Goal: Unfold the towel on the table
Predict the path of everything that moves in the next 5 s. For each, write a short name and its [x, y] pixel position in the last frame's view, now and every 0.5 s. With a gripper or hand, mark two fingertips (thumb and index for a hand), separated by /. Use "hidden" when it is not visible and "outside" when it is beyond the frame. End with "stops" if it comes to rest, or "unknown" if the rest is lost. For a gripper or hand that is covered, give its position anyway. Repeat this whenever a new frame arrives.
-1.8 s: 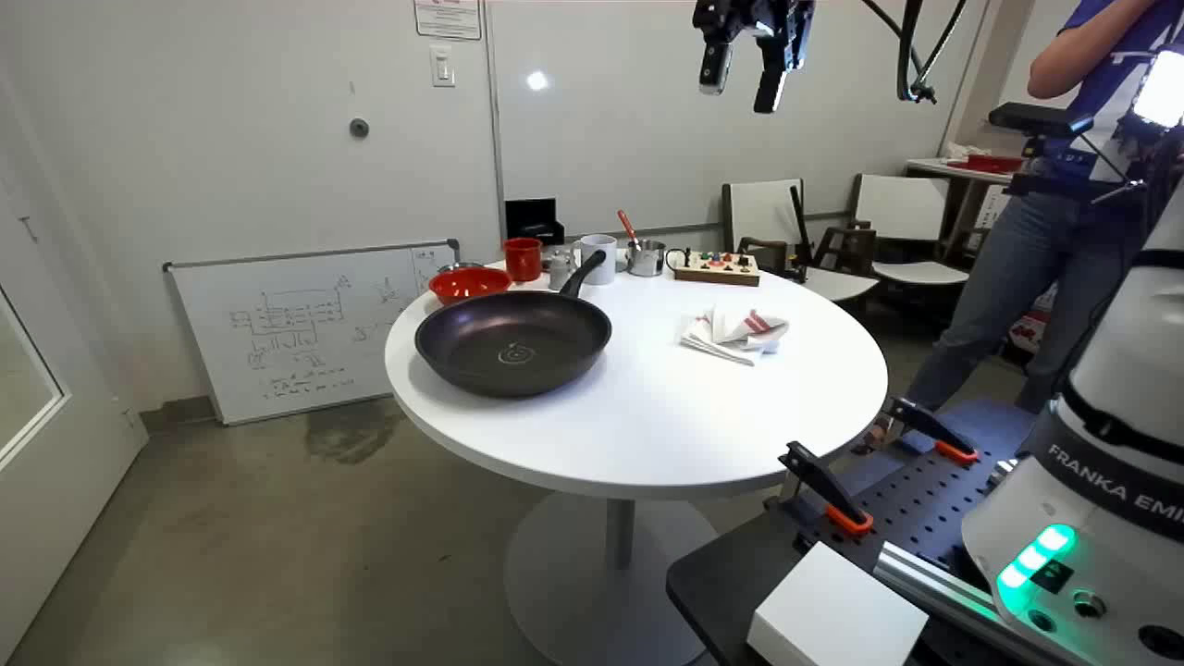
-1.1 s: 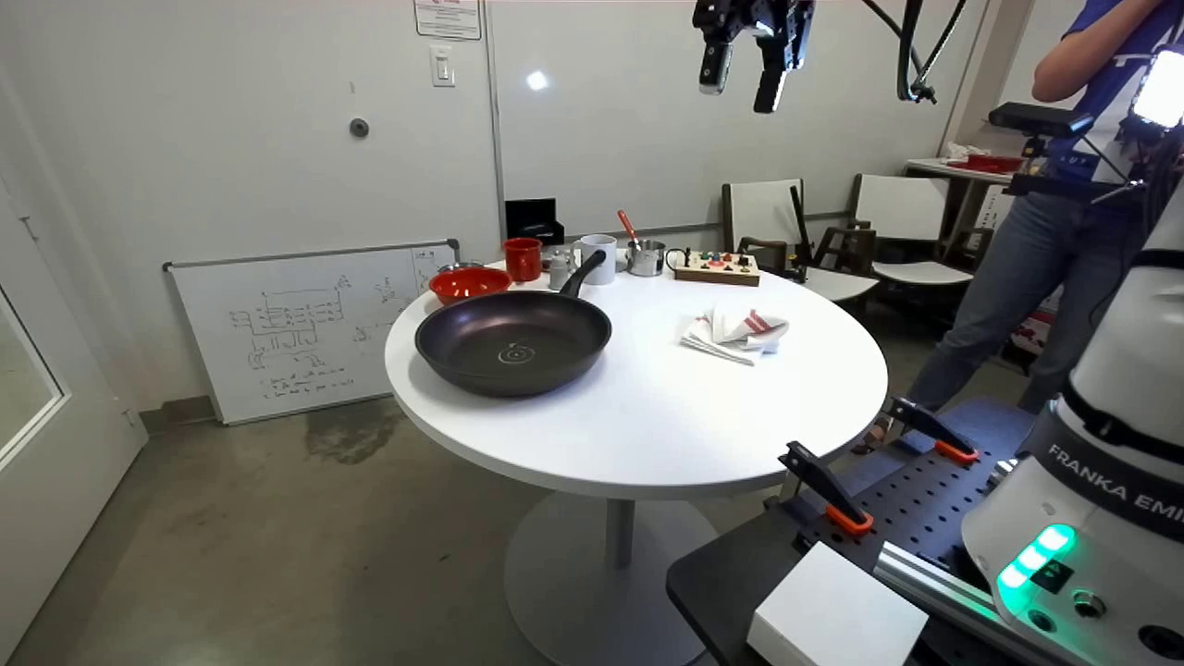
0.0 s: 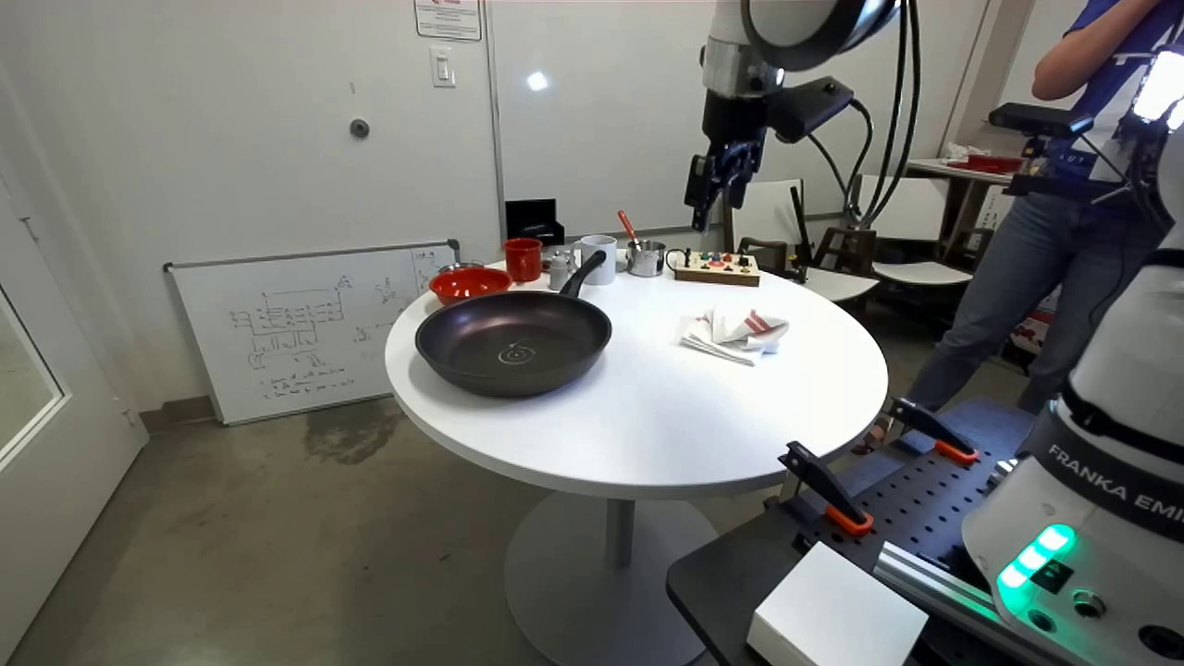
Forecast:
gripper: [731, 206]/[699, 231] [767, 240]/[724, 260] [795, 278]/[744, 286] [761, 282]/[714, 293] [757, 293]/[717, 309] [757, 292]/[717, 309] [760, 298]/[721, 315] [760, 303]/[722, 320] [758, 310]/[734, 329] [756, 307]/[747, 327] [753, 312]/[755, 333]

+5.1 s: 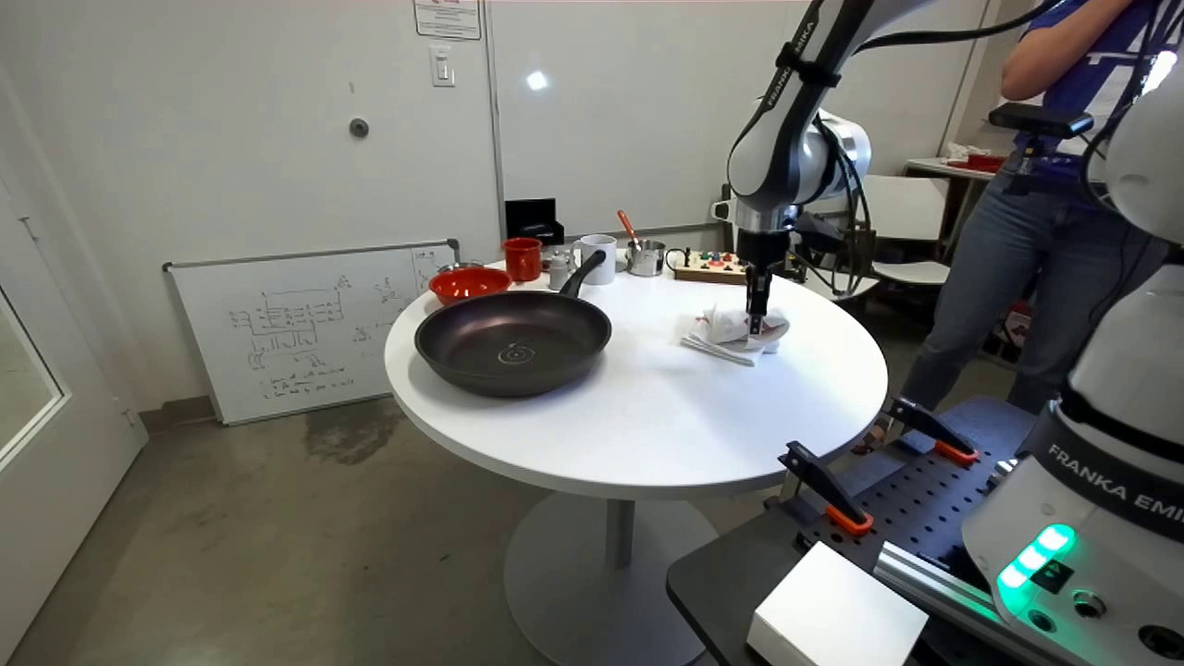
human hand: outside outside outside outside outside [1139, 49]/[1143, 68] [1124, 74]/[1132, 98] [1117, 73]/[1128, 97] [1112, 70]/[1123, 94] outside outside
gripper: [751, 313]/[753, 335] [750, 324]/[753, 343] [735, 313]/[734, 318] [740, 299]/[740, 300] [762, 278]/[762, 279] [769, 279]/[769, 280] [766, 289]/[766, 290] [767, 272]/[766, 273] [771, 268]/[770, 268] stops

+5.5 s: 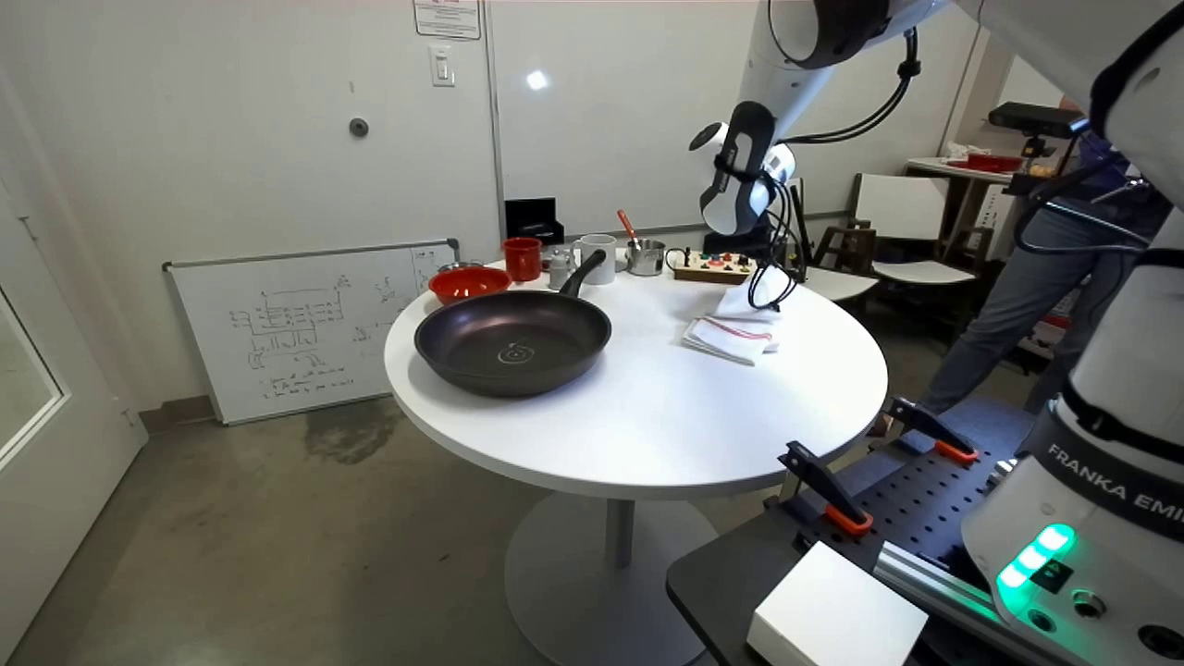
gripper: [774, 266]/[774, 266] [767, 254]/[766, 254] [775, 248]/[774, 248] [777, 254]/[777, 254] [781, 248]/[780, 248] [784, 248]/[777, 248] [790, 243]/[766, 243] [787, 225]/[754, 227] [787, 211]/[748, 217] [785, 213]/[744, 219] [750, 245]/[709, 249]

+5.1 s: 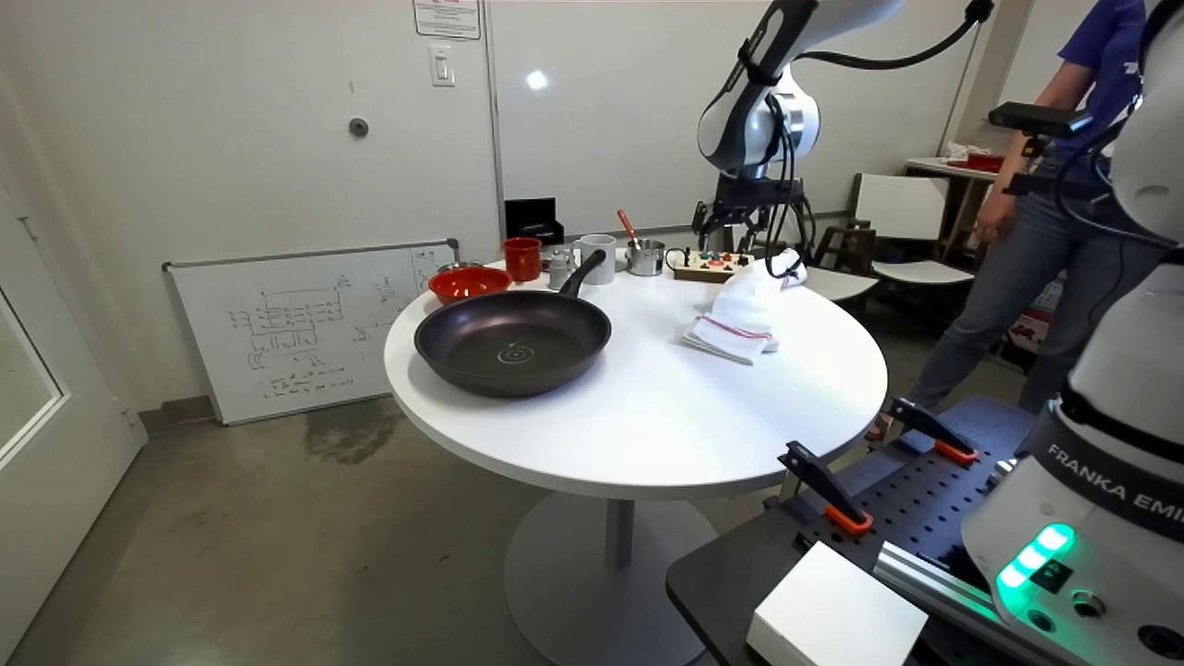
human hand: [1001, 226]/[984, 246] [1090, 43]/[1115, 20] [962, 168]/[934, 189] [983, 201]/[960, 221] [1001, 226]/[983, 245] [1002, 200]/[992, 210] [964, 196]/[953, 208] [916, 199]/[903, 213] [868, 202]/[853, 218] [949, 221]/[934, 239] [998, 235]/[983, 254]
gripper: [745, 249]/[705, 252] [734, 279]/[699, 278] [746, 310]/[718, 306] [754, 319]/[741, 318] [743, 324]/[739, 328] [732, 324]/[735, 336] [722, 331]/[731, 347] [717, 328]/[725, 350] [718, 328]/[727, 353] [718, 334]/[727, 360] [718, 341]/[722, 359]

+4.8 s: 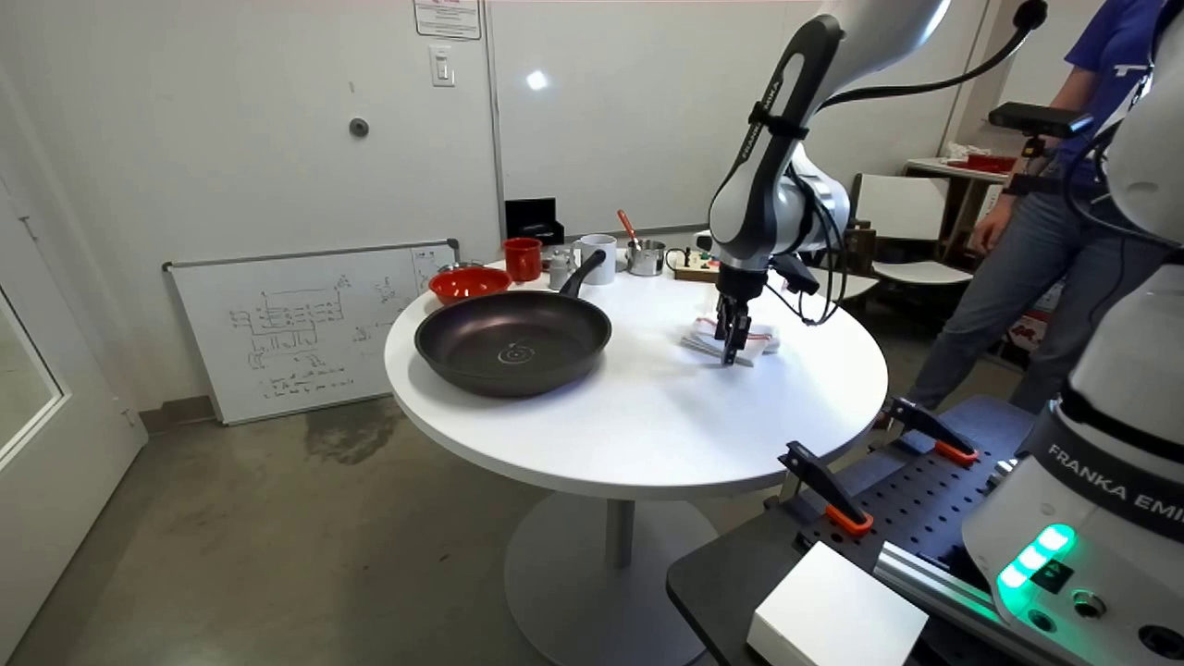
gripper: [719, 340]/[726, 363] [717, 345]/[719, 353] [721, 340]/[721, 343] [712, 334]/[711, 337] [718, 334]/[718, 337] [735, 319]/[734, 321] [730, 316]/[729, 318] [729, 312]/[724, 318] [725, 312]/[724, 313] [716, 315]/[715, 316] [711, 319]/[710, 320]

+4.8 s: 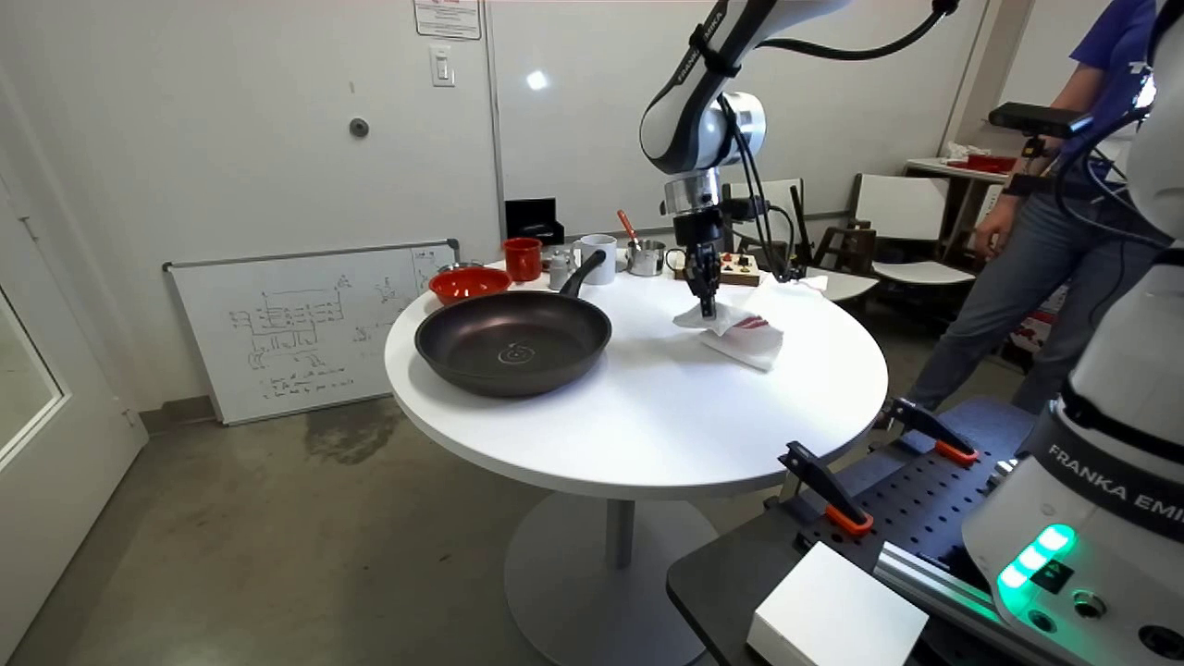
white towel with red stripes: [747, 322] [744, 324] [738, 328] [733, 333] [729, 338] [724, 343] [722, 347] [717, 349] [713, 359] [709, 371] [709, 372]
gripper: [712, 318]/[711, 319] [705, 320]/[704, 320] [694, 333]/[693, 334] [686, 345]/[684, 345] [680, 359]/[678, 360] [672, 379]/[671, 379] [672, 385]/[671, 386] [663, 391]/[662, 392] [659, 395]/[658, 395] [660, 389]/[655, 394] [669, 321]/[651, 331]

